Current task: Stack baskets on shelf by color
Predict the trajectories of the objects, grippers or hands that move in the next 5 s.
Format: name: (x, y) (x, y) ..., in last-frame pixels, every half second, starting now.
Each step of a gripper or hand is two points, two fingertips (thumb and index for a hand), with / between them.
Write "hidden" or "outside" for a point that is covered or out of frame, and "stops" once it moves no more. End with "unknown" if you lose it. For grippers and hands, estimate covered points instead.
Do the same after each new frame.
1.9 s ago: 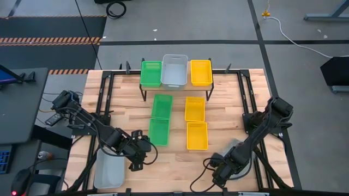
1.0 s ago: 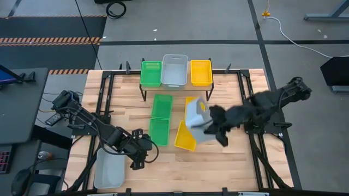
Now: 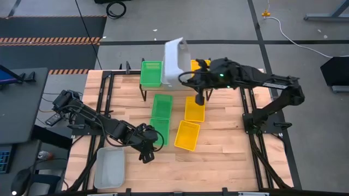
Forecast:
gray basket: (177, 62) (177, 61) (177, 64) (178, 68) (177, 69) (177, 69) (177, 69) (176, 62) (181, 61) (179, 67) (179, 69)
robot's right gripper: (183, 84)/(183, 84) (178, 83)/(178, 83) (183, 78)/(184, 78) (183, 78)/(184, 75) (182, 79)/(183, 75) (188, 82)/(190, 75) (188, 85)/(189, 80) (184, 78)/(184, 78) (190, 77)/(190, 77) (189, 78)/(189, 76) (185, 79)/(185, 74)

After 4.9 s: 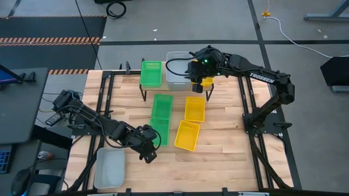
robot's left gripper: (154, 144)/(157, 150) (164, 115)/(167, 121) (170, 78)/(173, 86) (173, 79)/(174, 88) (171, 80)/(172, 88) (170, 80)/(171, 86) (171, 80)/(172, 85) (171, 82)/(171, 84) (171, 83)/(171, 83) stops
robot's right gripper: (185, 78)/(185, 73) (199, 83)/(202, 77) (213, 92)/(216, 86) stops

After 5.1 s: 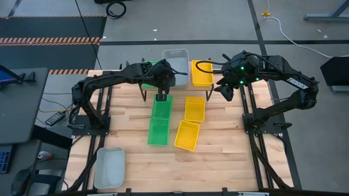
robot's left gripper: (171, 85)/(171, 86) (171, 82)/(171, 85) (172, 83)/(172, 85) (172, 81)/(172, 84) (173, 79)/(172, 84) (169, 71)/(169, 79) (164, 106)/(163, 114) (157, 131)/(156, 139) (153, 146)/(153, 153) (156, 151)/(155, 158) (152, 154)/(151, 161)
robot's right gripper: (214, 90)/(217, 85) (214, 90)/(217, 85) (214, 90)/(217, 85) (214, 90)/(216, 84) (214, 90)/(216, 84) (213, 90)/(216, 84) (208, 111)/(211, 103) (202, 132)/(205, 124) (203, 139)/(206, 132) (198, 140)/(202, 136) (186, 159)/(189, 155)

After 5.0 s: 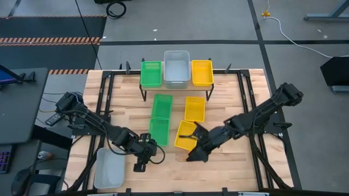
green basket: (159, 132) (159, 132) (159, 132) (158, 134) (158, 132) (157, 118) (150, 92) (145, 74) (147, 70) (151, 69) (151, 73)
hand on the left: outside outside outside outside outside outside (130, 7)/(129, 9) (162, 19)/(160, 23) (203, 35)/(201, 38) (266, 50)/(264, 54) (270, 55)/(267, 57)
robot's left gripper: (152, 154)/(151, 161) (154, 149)/(154, 156) (157, 142)/(156, 149) (154, 147)/(154, 152) (156, 149)/(156, 149) (154, 134)/(154, 134) (149, 110)/(149, 110) (145, 88)/(145, 89) (145, 86)/(145, 86) (148, 81)/(148, 81) (148, 80)/(148, 81)
robot's right gripper: (186, 159)/(189, 155) (191, 171)/(193, 165) (193, 173)/(195, 167) (194, 175)/(196, 169) (195, 175)/(196, 169) (195, 176)/(196, 169) (195, 176)/(196, 168) (194, 175)/(195, 167) (194, 173)/(195, 167) (192, 170)/(194, 164) (192, 170)/(195, 164)

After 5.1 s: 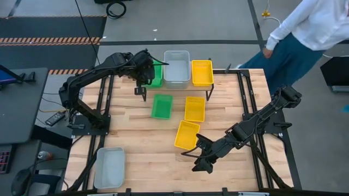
yellow basket: (187, 136) (187, 136) (187, 136) (187, 136) (187, 136) (185, 137) (188, 126) (196, 97) (203, 72) (205, 66) (204, 66)
hand on the left: (270, 56)/(268, 58) (262, 45)/(260, 48) (291, 85)/(287, 87) outside outside outside outside outside outside outside outside
robot's left gripper: (148, 79)/(148, 81) (148, 77)/(148, 80) (150, 83)/(150, 86) (161, 100)/(161, 101) (166, 131)/(166, 132) (165, 140)/(165, 141) (165, 139)/(165, 139) (165, 139)/(165, 139) (165, 137)/(165, 138) (165, 136)/(166, 136) (170, 122)/(170, 123)
robot's right gripper: (192, 170)/(195, 164) (192, 170)/(195, 164) (192, 167)/(194, 161) (187, 153)/(190, 144) (185, 155)/(187, 145) (186, 151)/(187, 145) (188, 150)/(188, 150) (194, 116)/(194, 116) (207, 82)/(207, 81) (210, 75)/(210, 74) (208, 73)/(208, 73)

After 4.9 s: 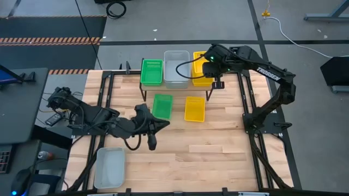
gray basket: (110, 168) (110, 168) (110, 168) (110, 168) (110, 168) (110, 168) (110, 168) (110, 168) (110, 168) (111, 164) (118, 143)
robot's left gripper: (169, 123)/(169, 124) (170, 121)/(170, 122) (170, 121)/(170, 122) (170, 121)/(170, 122) (167, 125)/(167, 126) (139, 150)/(140, 154) (116, 168)/(116, 175) (103, 191)/outside (109, 188)/outside (115, 184)/(115, 185) (124, 161)/(124, 161)
robot's right gripper: (209, 73)/(209, 73) (206, 74)/(206, 73) (206, 74)/(206, 73) (207, 73)/(207, 70) (208, 77)/(208, 73) (204, 100)/(205, 96) (196, 108)/(197, 100) stops

